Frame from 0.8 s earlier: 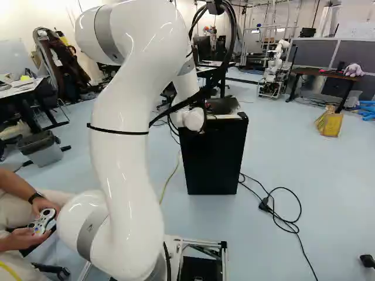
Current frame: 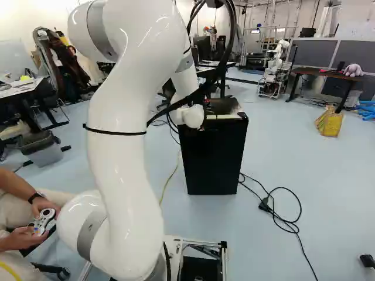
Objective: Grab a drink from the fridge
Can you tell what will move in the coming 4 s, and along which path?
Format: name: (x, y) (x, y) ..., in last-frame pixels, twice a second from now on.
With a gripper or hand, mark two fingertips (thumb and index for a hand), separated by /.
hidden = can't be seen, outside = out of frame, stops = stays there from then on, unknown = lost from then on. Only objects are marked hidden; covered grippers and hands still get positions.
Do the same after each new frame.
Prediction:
red drink can: (205, 107) (204, 105) (203, 103) (200, 102) (195, 104) (187, 109) (179, 119) (175, 126) (173, 132)
human hand on the left: (35, 229)/(48, 232) (37, 230)/(49, 232) (38, 231)/(50, 231) (39, 232)/(49, 234) (21, 244)/(32, 248) (8, 248)/(20, 253) (6, 248)/(20, 251) outside outside
human hand on the right: (37, 217)/(57, 217) (37, 217)/(57, 217) (37, 217)/(57, 217) (37, 218)/(56, 218) (25, 229)/(42, 232) (16, 234)/(31, 236) (15, 232)/(31, 235) outside outside
robot's right gripper: (201, 103)/(209, 103) (201, 98)/(209, 99) (201, 98)/(208, 99) (198, 99)/(206, 99) (193, 101)/(201, 102) (185, 107)/(194, 108) (178, 117)/(187, 117) (173, 126)/(183, 126) (171, 131)/(181, 131)

